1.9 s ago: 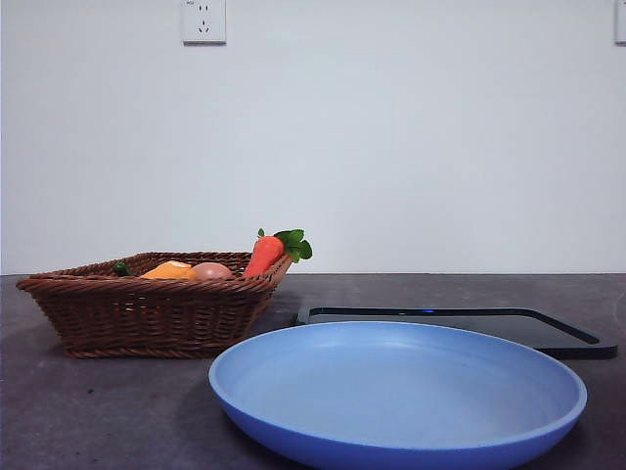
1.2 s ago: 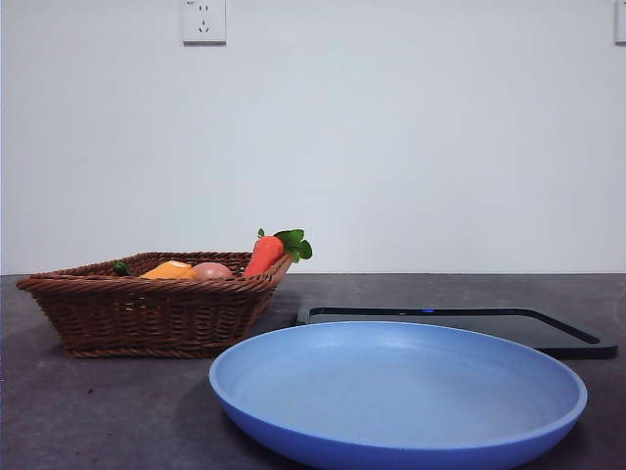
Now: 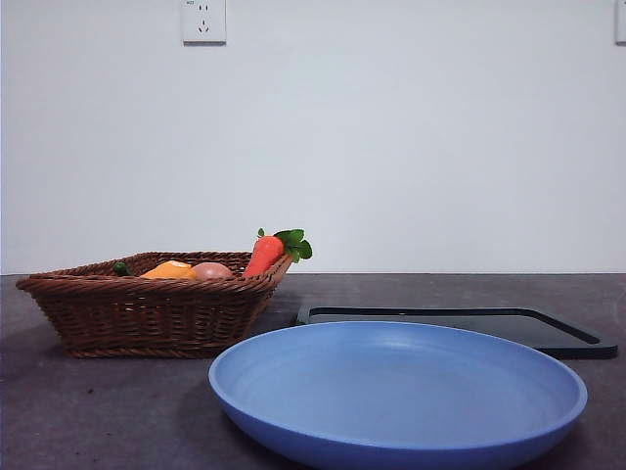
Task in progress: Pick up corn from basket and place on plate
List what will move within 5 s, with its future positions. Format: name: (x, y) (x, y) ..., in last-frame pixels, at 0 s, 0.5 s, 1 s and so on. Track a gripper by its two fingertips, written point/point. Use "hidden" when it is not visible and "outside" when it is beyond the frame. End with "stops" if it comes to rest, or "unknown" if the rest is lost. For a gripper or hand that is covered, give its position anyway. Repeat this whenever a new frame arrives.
blue plate: (398, 395) (398, 395) (398, 395) (398, 395) (398, 395) (391, 391) (393, 212) (432, 105) (452, 73) (452, 73) (453, 141)
orange-yellow corn cob: (166, 280) (166, 280) (166, 280) (166, 280) (166, 280) (166, 280) (166, 280) (166, 280) (166, 280) (165, 280) (204, 119)
left black gripper: outside outside outside outside outside outside (35, 147)/(105, 108) (91, 233)/(157, 217) (125, 295)/(186, 291) (131, 299)/(175, 296) (169, 131)/(229, 125)
right black gripper: outside outside outside (538, 215)/(588, 255) (493, 336)/(539, 353) (488, 350)/(506, 359) (490, 192)/(500, 201) (529, 92)/(538, 102) (550, 60)/(558, 70) (550, 60)/(558, 70) (544, 125)/(552, 133)

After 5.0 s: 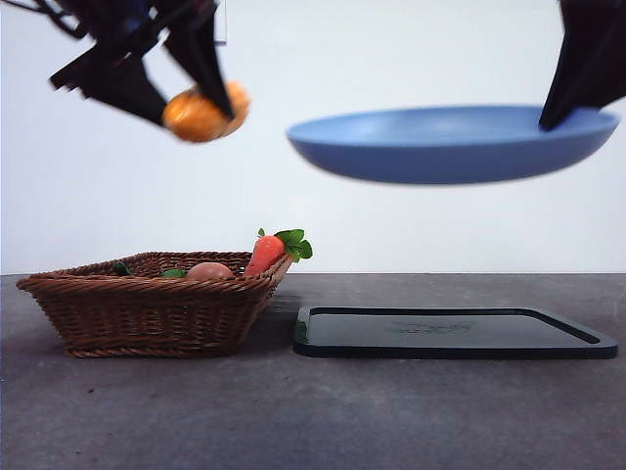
blue plate: (453, 144) (412, 212) (409, 214) (409, 218) (409, 214) (409, 211) (430, 253) (439, 303) (438, 312) stops
orange-yellow corn cob: (205, 113) (323, 131) (344, 180) (338, 196) (352, 188) (360, 186) (385, 241) (395, 296) stops
left black gripper: (170, 124)/(231, 117) (282, 153)/(353, 133) (303, 202)/(380, 188) (307, 219)/(389, 200) (318, 190)/(393, 152) (316, 137)/(389, 90) outside outside outside outside outside
right black gripper: (544, 127)/(552, 136) (505, 198)/(512, 206) (502, 200)/(509, 208) (502, 201)/(509, 209) (502, 200)/(509, 208) (500, 198)/(508, 206) (516, 243)/(523, 250) (518, 296)/(530, 304) (518, 281)/(551, 297) (554, 223)/(598, 250) outside

